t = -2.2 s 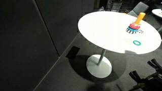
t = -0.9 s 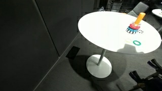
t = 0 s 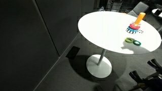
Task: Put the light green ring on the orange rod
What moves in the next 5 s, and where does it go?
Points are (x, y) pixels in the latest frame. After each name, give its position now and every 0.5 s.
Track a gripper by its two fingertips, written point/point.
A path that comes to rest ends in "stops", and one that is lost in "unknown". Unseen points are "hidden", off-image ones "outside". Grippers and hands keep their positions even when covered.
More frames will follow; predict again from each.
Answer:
gripper: outside/(156, 16) (157, 22)/(147, 25) (151, 23)/(142, 25) (150, 24)/(142, 26) (144, 28)/(136, 30) (139, 33)/(131, 36) (137, 36)/(129, 39) (135, 38)/(128, 40) (134, 39)/(127, 41) (133, 39)/(126, 41) (132, 39)/(126, 41)

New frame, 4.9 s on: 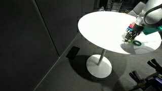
light green ring: (129, 40) (130, 38) (135, 31) (139, 24) (143, 18) (146, 13) (147, 13) (146, 13) (144, 13) (143, 15) (138, 20)
gripper: (132, 39)/(126, 41) (132, 37)/(127, 39) (138, 30)/(132, 32) (144, 23)/(137, 24) (147, 16)/(140, 17) (149, 13)/(141, 14) (150, 13)/(142, 14) (149, 13)/(141, 13) (147, 14)/(140, 13) (145, 15)/(138, 14) (145, 16)/(137, 16)

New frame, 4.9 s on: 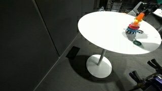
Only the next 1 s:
light green ring: (138, 20) (136, 23) (136, 23)

